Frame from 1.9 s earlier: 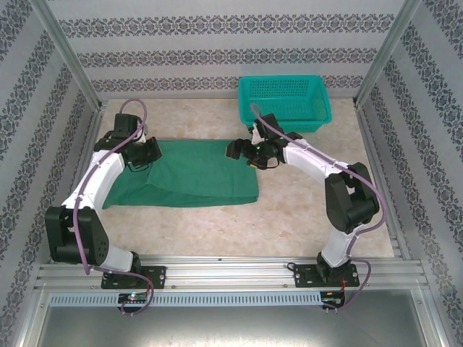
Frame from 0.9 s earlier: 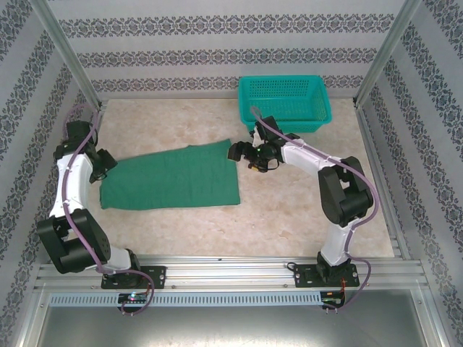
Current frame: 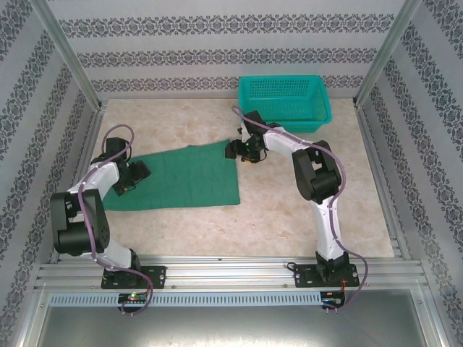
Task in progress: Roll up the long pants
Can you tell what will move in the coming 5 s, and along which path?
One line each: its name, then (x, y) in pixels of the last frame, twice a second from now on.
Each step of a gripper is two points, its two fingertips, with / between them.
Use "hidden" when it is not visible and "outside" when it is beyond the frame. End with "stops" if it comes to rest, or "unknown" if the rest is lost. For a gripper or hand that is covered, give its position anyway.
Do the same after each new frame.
green long pants: (176, 179) (191, 177) (195, 179) (198, 179) (199, 179) (199, 179) (199, 178) stops
robot's left gripper: (127, 187)/(145, 175) (149, 166)/(149, 165) (185, 138)/(185, 138) (177, 124)/(202, 124) (172, 120)/(180, 119) (175, 123)/(175, 123) (160, 135)/(160, 135) (145, 150)/(158, 147) (184, 195)/(202, 199) (180, 196)/(198, 199) (181, 194)/(197, 198)
robot's right gripper: (228, 157)/(242, 160) (244, 171)/(245, 171) (234, 218)/(235, 218) (236, 208)/(260, 206) (244, 177)/(247, 177) (226, 122)/(227, 122) (206, 136)/(206, 136) (220, 164)/(229, 165) (234, 182)/(248, 181) (228, 182)/(240, 182) (235, 179)/(236, 179)

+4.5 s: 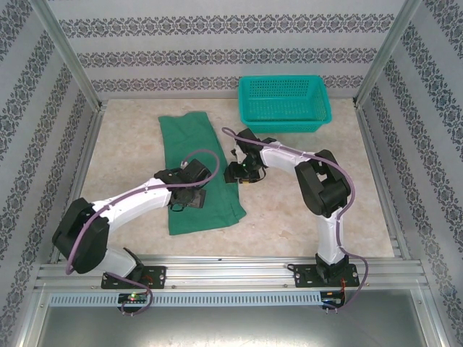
green long pants: (198, 176) (200, 175) (211, 174) (213, 173) (213, 173) (214, 173) (214, 171) (212, 167) (209, 164) stops
robot's left gripper: (180, 195)/(198, 199) (181, 194)/(197, 198) (186, 193)/(202, 198) (207, 202)/(223, 217) (212, 210)/(221, 228) (217, 221)/(217, 222) (224, 204)/(224, 205) (215, 191)/(215, 191) (214, 194)/(214, 195) (211, 192)/(214, 193) (209, 182)/(213, 186)
robot's right gripper: (228, 182)/(240, 182) (235, 180)/(235, 180) (247, 174)/(248, 175) (251, 174)/(265, 178) (258, 174)/(271, 179) (259, 174)/(272, 179) (263, 168)/(276, 174) (264, 162)/(265, 162) (247, 182)/(247, 183) (241, 188)/(242, 188) (236, 179)/(236, 179)

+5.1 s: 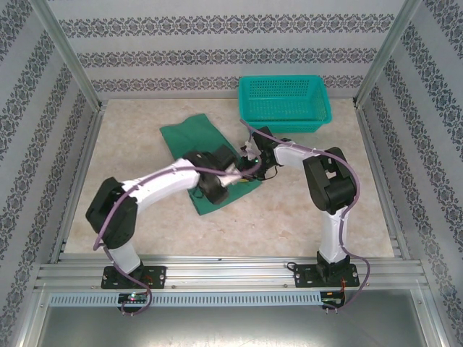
robot's left gripper: (215, 192)/(220, 198) (213, 189)/(221, 209) (207, 195)/(215, 214) (210, 200)/(213, 205) (217, 207)/(218, 208) (219, 186)/(220, 186) (216, 190)/(217, 189) (207, 194)/(212, 193) (192, 178)/(199, 184) (200, 180)/(213, 202) (204, 182)/(214, 205)
robot's right gripper: (236, 179)/(236, 179) (236, 180)/(237, 180) (237, 179)/(237, 179) (238, 178)/(238, 179) (257, 155)/(259, 156) (260, 154)/(262, 155) (252, 161)/(254, 161) (234, 167)/(236, 168) (230, 165)/(231, 165) stops

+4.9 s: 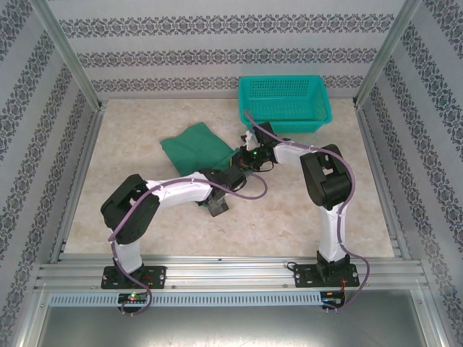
green long pants: (207, 163) (207, 163) (212, 159) (218, 154) (223, 151) (224, 150) stops
robot's left gripper: (205, 183)/(216, 206) (199, 170)/(210, 192) (159, 160)/(177, 176) (202, 177)/(214, 201) (213, 182)/(220, 206) (226, 173)/(229, 179) (213, 172)/(213, 172) (207, 171)/(216, 185) (214, 174)/(223, 192) (216, 175)/(223, 191) (217, 170)/(223, 188)
robot's right gripper: (232, 165)/(232, 166) (232, 165)/(232, 165) (232, 165)/(232, 165) (235, 165)/(236, 165) (248, 164)/(248, 164) stops

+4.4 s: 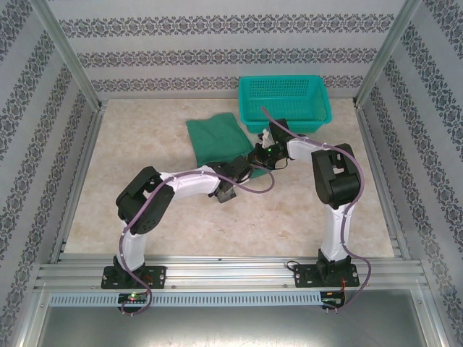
green long pants: (225, 150) (226, 148) (226, 146) (227, 145) (230, 182) (225, 191) (218, 190) (213, 187) (204, 180) stops
robot's left gripper: (216, 175)/(224, 192) (217, 171)/(223, 189) (216, 166)/(219, 174) (219, 171)/(220, 173) (223, 209)/(224, 211) (234, 215)/(236, 215) (225, 211)/(227, 210) (221, 206)/(223, 206) (211, 203)/(216, 202) (200, 187)/(202, 189) (200, 199)/(200, 199)
robot's right gripper: (247, 164)/(248, 164) (247, 164)/(247, 164) (245, 162)/(246, 162) (250, 162)/(250, 163) (272, 155)/(275, 157) (275, 154)/(277, 155) (255, 169)/(255, 169) (242, 180)/(242, 180) (226, 178)/(227, 178) (223, 176)/(224, 176) (223, 176)/(224, 176)

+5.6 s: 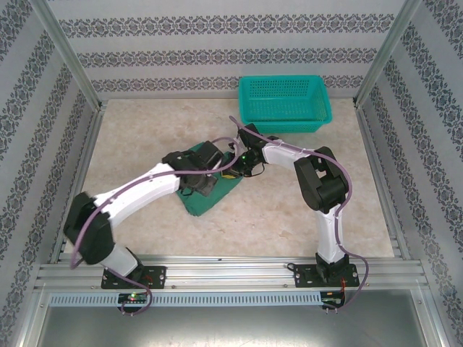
green long pants: (201, 178) (201, 178) (201, 178) (201, 178) (203, 177) (209, 177) (223, 192) (214, 187) stops
robot's left gripper: (203, 183)/(203, 183) (207, 174)/(222, 186) (199, 186)/(211, 205) (203, 192)/(213, 210) (202, 192)/(207, 201) (214, 196)/(216, 199) (233, 206)/(236, 206) (224, 198)/(225, 196) stops
robot's right gripper: (224, 176)/(224, 176) (224, 176)/(224, 176) (224, 176)/(224, 176) (223, 176)/(224, 176) (224, 176)/(224, 176) (238, 167)/(240, 169) (255, 156)/(262, 159) (243, 168)/(256, 171) (238, 169)/(238, 169) (229, 169)/(230, 170) (217, 173)/(217, 173)

